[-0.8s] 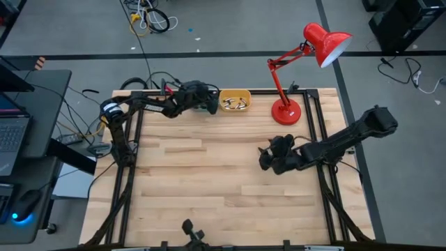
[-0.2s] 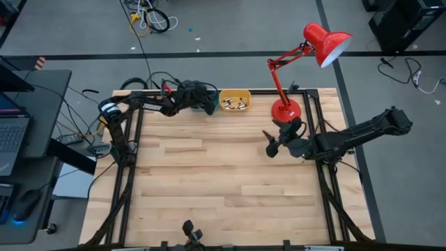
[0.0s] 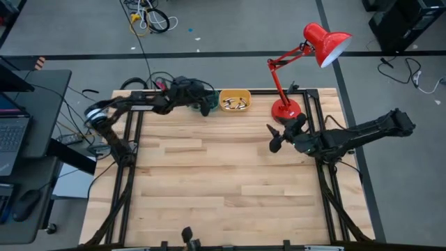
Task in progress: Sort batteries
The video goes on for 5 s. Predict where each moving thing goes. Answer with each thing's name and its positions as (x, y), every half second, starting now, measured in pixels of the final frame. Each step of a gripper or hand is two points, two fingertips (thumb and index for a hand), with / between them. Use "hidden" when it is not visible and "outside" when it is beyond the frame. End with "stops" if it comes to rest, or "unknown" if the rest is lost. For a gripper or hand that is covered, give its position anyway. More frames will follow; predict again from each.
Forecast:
robot's left gripper: (215, 93)/(218, 98) (192, 107)/(194, 110) (191, 121)/(191, 121) (192, 125)/(192, 125) (186, 134)/(186, 134) (181, 133)/(181, 133) (179, 143)/(179, 143) (177, 143)/(177, 143) (174, 141)/(174, 141) stops
robot's right gripper: (267, 125)/(275, 118) (274, 121)/(274, 121) (284, 130)/(284, 130) (278, 140)/(278, 140) (283, 143)/(283, 143) (285, 145)/(285, 145) (286, 150)/(286, 150) (288, 151)/(288, 151) (287, 151)/(287, 151) (280, 150)/(280, 150) (279, 150)/(279, 150)

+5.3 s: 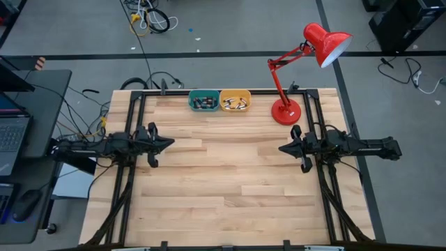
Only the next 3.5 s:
human hand: outside outside outside outside outside (9, 213)/(30, 204) (12, 208)/(27, 194) (11, 208)/(26, 195)

